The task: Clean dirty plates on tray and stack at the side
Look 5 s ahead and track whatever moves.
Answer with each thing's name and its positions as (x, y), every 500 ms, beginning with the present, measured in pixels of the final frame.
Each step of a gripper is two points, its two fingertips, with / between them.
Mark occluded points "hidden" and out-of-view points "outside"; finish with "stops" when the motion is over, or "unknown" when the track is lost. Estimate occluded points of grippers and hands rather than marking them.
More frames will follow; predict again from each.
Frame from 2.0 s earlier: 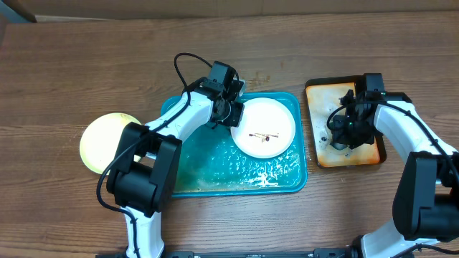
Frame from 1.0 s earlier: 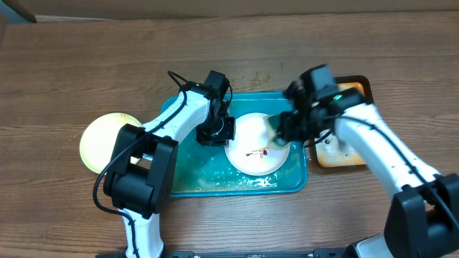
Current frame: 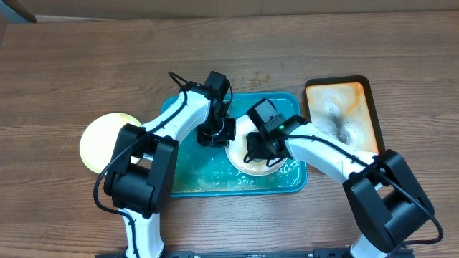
white plate: (257, 144) (257, 144) (256, 146) (256, 146) (255, 145) (254, 145) (237, 137) (219, 131) (225, 136) (226, 148) (222, 152)
green and yellow sponge: (256, 147) (272, 140) (269, 148) (273, 144) (278, 139) (280, 137) (314, 122) (339, 114) (340, 116) (340, 118) (339, 119)
robot's left gripper: (227, 146)/(227, 146) (227, 147)/(227, 147) (226, 148)/(226, 148) (226, 148)/(226, 148) (227, 148)/(227, 148) (226, 148)/(226, 148) (206, 134)/(207, 134) (182, 130)/(182, 130) (195, 132)/(195, 132) (197, 136)/(197, 136) (198, 143)/(198, 143)
robot's right gripper: (259, 151)/(259, 151) (274, 137)/(274, 136) (271, 155)/(271, 155) (270, 133)/(272, 133) (284, 146)/(285, 146) (267, 149)/(268, 149) (315, 109)/(316, 109) (342, 117)/(342, 117) (343, 119)/(343, 119) stops

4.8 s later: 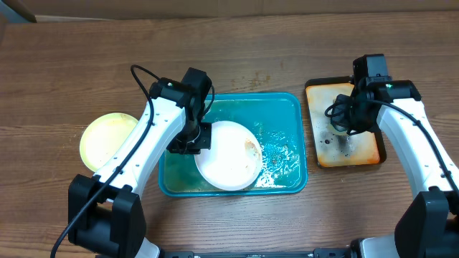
white plate: (228, 156) (213, 148) (198, 140) (187, 132) (191, 127) (195, 121) (198, 119) (198, 121) (187, 121) (184, 124) (166, 124)
green and yellow sponge: (340, 118) (337, 121) (334, 123) (332, 125) (336, 125) (339, 125) (338, 134) (338, 133) (339, 132) hidden hidden
robot's left gripper: (196, 152)/(196, 152) (187, 142)/(187, 142) (166, 141)/(166, 141) (160, 119)/(161, 119) (183, 110)/(183, 110) (182, 111)/(182, 111) (183, 113)/(183, 113) (185, 115)/(185, 115) (171, 119)/(171, 119) (167, 127)/(167, 127) (133, 132)/(133, 131)
robot's right gripper: (343, 120)/(343, 120) (343, 121)/(343, 121) (342, 117)/(342, 117) (334, 130)/(334, 130) (336, 133)/(336, 133) (346, 117)/(346, 117) (339, 136)/(339, 136) (336, 128)/(347, 131) (347, 122)/(360, 125) (332, 133)/(347, 134) (331, 137)/(345, 139)

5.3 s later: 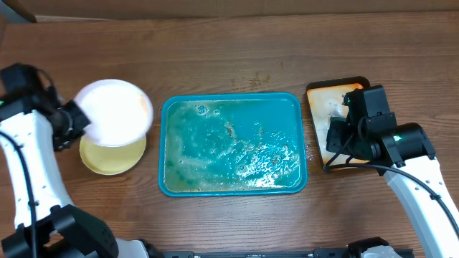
white plate: (113, 113) (103, 126) (113, 143) stops
green and yellow sponge: hidden hidden hidden (339, 132) (339, 132) (332, 133) (326, 134) stops
small black tray of soapy water: (348, 124) (348, 124) (348, 124) (348, 124) (348, 124) (342, 126) (336, 128) stops
robot's left gripper: (87, 131)/(87, 131) (73, 144)/(73, 144) (78, 156)/(92, 145) (112, 134)/(124, 127) (135, 131)/(148, 126) (135, 131)/(148, 126) (134, 132)/(149, 125) (138, 129)/(173, 121) (147, 150)/(184, 145) (135, 153)/(175, 152) (132, 158)/(172, 158)
robot's right gripper: (331, 137)/(345, 139) (332, 137)/(345, 139) (328, 127)/(346, 129) (324, 117)/(324, 117) (320, 128)/(320, 128) (307, 133)/(307, 133) (306, 134)/(311, 134) (308, 119)/(342, 121) (323, 118)/(360, 123) (336, 145)/(375, 148) (337, 154)/(376, 157)

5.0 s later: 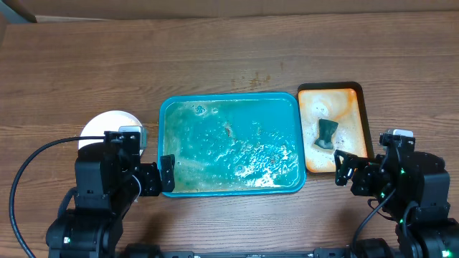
robot's left gripper: (132, 158)/(172, 158) (132, 158)/(172, 158) (132, 158)/(172, 158) (132, 158)/(172, 158) (132, 158)/(172, 158) (132, 158)/(172, 158) (132, 158)/(172, 158) (128, 160)/(169, 160) (134, 151)/(172, 153) (134, 146)/(173, 150) (137, 149)/(175, 153)
robot's right gripper: (337, 154)/(376, 157) (338, 153)/(377, 157) (350, 141)/(392, 142) (343, 141)/(382, 137) (332, 147)/(370, 144) stops

